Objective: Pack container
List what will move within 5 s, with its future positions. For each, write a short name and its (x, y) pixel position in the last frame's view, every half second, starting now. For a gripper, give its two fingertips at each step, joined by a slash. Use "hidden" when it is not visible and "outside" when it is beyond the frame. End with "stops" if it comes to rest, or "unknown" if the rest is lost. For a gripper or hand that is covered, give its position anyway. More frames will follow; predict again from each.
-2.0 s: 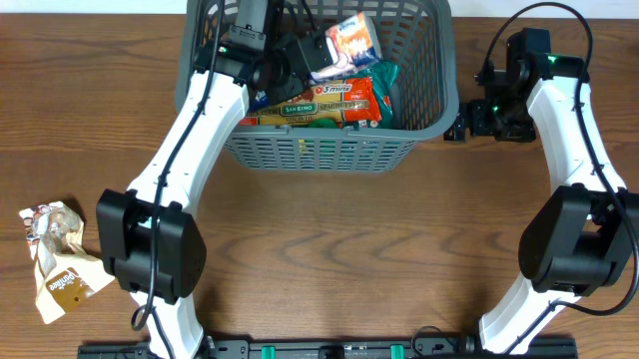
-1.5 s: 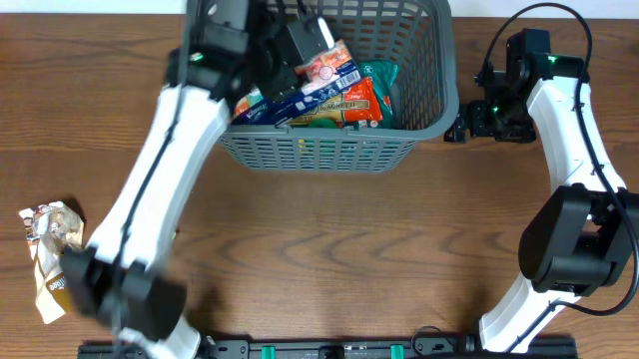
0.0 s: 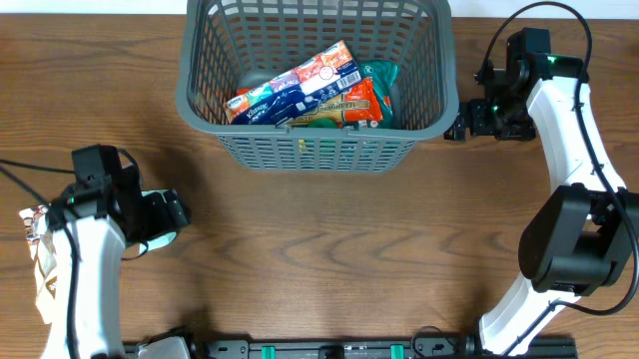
mint green wipes packet: (154, 220) (155, 221) (157, 222) (135, 179) (165, 25) (308, 63) (311, 62) (314, 61) stops
robot's left gripper: (131, 236)/(180, 215) (135, 231)/(180, 218) (148, 231)/(162, 227) (130, 184)/(132, 183) (168, 10)/(170, 11) (310, 27)/(310, 29) (311, 37)/(316, 67) outside/(267, 28) outside/(22, 105) outside/(25, 189) (34, 261)/(82, 227)

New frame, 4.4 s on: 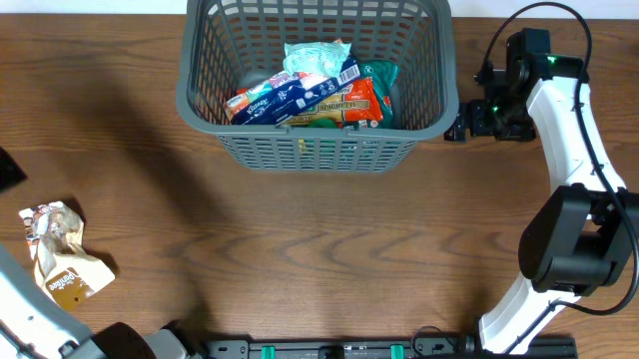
cream and brown snack bag: (63, 260) (63, 260) (65, 257) (70, 251) (83, 236) (92, 134) (192, 37) (300, 48) (302, 75) (301, 86) (299, 96)
robot's left gripper: outside/(7, 178) (35, 249)/(79, 221) (17, 283)/(62, 244) (36, 270)/(82, 243) (78, 238)/(81, 237) (97, 147)/(98, 146) outside (304, 43)/(305, 45) (289, 35)/(309, 82) outside/(184, 12) (95, 89)/(165, 93)
robot's right gripper: (447, 132)/(493, 133) (447, 130)/(493, 131) (447, 128)/(493, 130) (447, 126)/(493, 130) (447, 126)/(493, 130) (447, 126)/(493, 129) (447, 125)/(493, 127) (447, 125)/(493, 127) (448, 115)/(494, 117) (501, 9)/(560, 9) (529, 41)/(599, 43)

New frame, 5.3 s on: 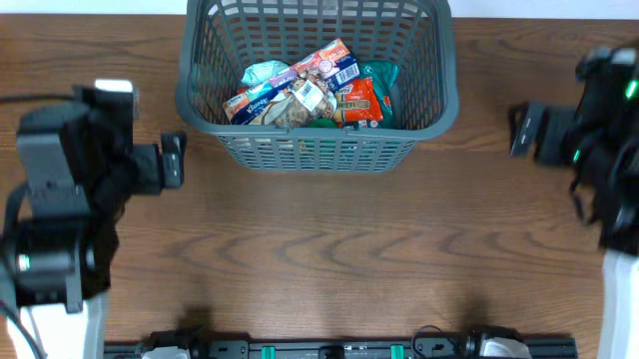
robot's left gripper: (102, 139)/(172, 142) (124, 196)/(192, 205) (156, 196)/(217, 216) (156, 196)/(217, 217) (156, 196)/(217, 217) (156, 196)/(217, 217) (156, 196)/(217, 217) (156, 196)/(217, 217) (154, 196)/(215, 217) (148, 184)/(212, 198) (146, 203)/(204, 201)
robot's right gripper: (513, 123)/(580, 129) (487, 214)/(549, 220) (478, 235)/(537, 241) (473, 246)/(531, 253) (469, 243)/(531, 239) (449, 197)/(509, 187) (440, 204)/(494, 197) stops

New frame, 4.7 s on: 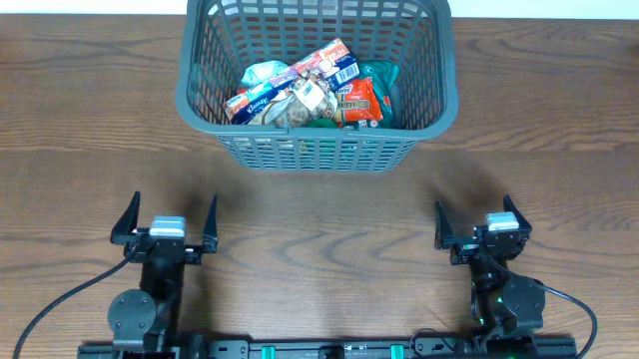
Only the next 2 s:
robot's left gripper: (141, 193)/(204, 197) (151, 203)/(208, 203) (164, 201)/(219, 205) stops

